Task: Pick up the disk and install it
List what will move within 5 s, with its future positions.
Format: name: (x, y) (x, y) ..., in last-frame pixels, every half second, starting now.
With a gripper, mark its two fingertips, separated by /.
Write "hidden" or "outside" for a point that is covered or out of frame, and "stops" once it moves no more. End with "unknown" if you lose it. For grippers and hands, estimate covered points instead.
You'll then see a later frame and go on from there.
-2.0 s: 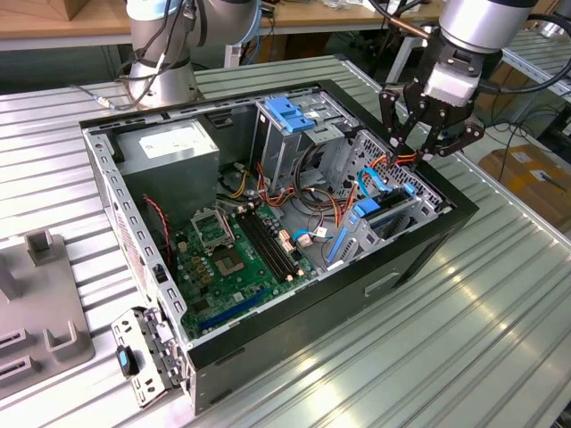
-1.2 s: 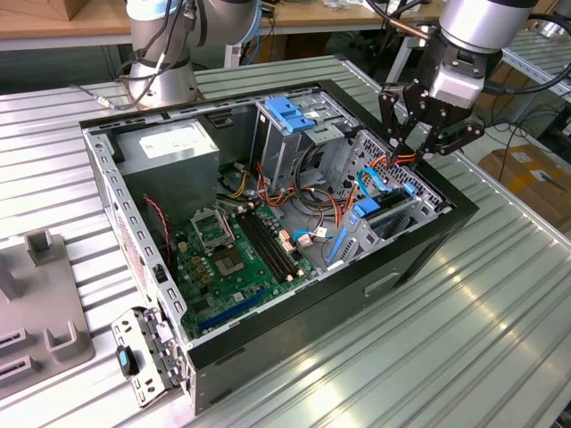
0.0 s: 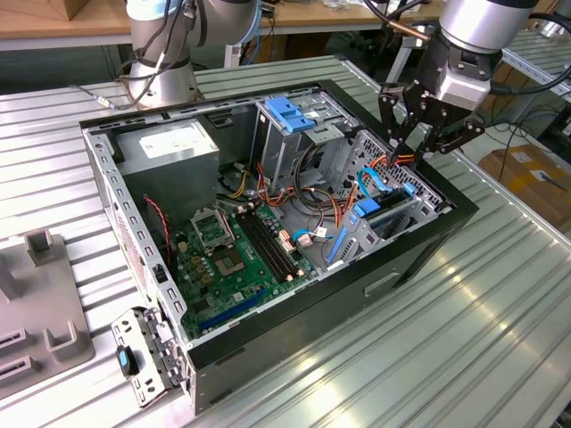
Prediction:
gripper: (396, 157)/(414, 163) (396, 157)/(413, 162) (396, 157)/(413, 162) (396, 157)/(413, 162) (397, 156)/(414, 161) (402, 154)/(419, 159) (408, 152)/(425, 157) (413, 150)/(430, 154) stops

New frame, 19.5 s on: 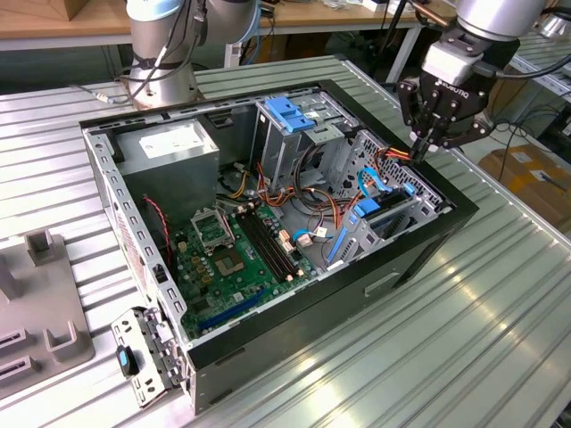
black SATA power connector: (414, 158) (412, 159) (411, 160) (409, 162) (408, 163) (407, 163) stops

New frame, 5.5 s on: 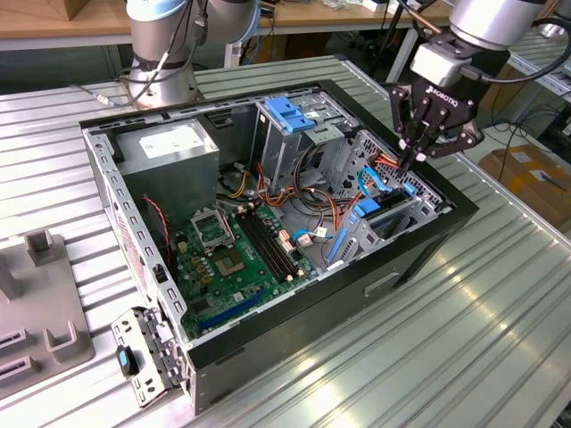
black SATA power connector: (402, 169) (400, 171) (398, 174) (396, 177) (396, 178) (396, 179) (396, 180) (395, 181) stops
gripper: (406, 162)/(409, 165) (405, 166)/(408, 168) (404, 166)/(408, 169) (401, 169)/(405, 172) (400, 172)/(403, 175) (399, 172)/(402, 175) (398, 172)/(401, 175) (400, 176)/(404, 179) stops

